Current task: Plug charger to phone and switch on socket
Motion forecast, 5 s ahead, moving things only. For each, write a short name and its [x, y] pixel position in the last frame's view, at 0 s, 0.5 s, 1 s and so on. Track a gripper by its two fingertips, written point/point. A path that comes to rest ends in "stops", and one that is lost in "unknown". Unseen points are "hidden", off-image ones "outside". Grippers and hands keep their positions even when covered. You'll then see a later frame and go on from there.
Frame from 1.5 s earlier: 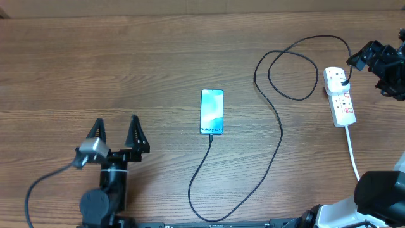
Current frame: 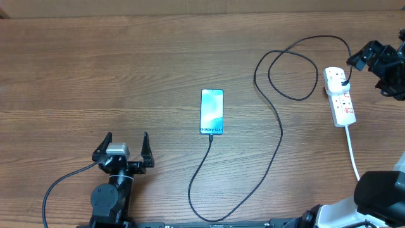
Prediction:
robot's right gripper: [350, 63]/[378, 83] [350, 63]/[378, 84] [350, 63]/[378, 83] [350, 63]/[378, 84] [350, 63]/[378, 83] [357, 51]/[386, 70] [333, 43]/[366, 53] [298, 91]/[327, 92] [290, 122]/[318, 122] [287, 131]/[315, 132] [292, 127]/[322, 126]

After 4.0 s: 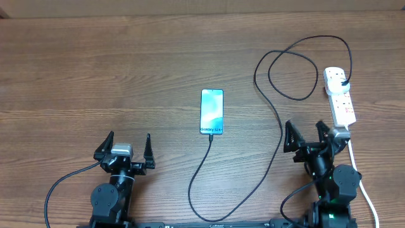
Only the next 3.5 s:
robot's right gripper: [290, 122]/[318, 122] [287, 131]/[315, 132] [292, 127]/[322, 126] stops

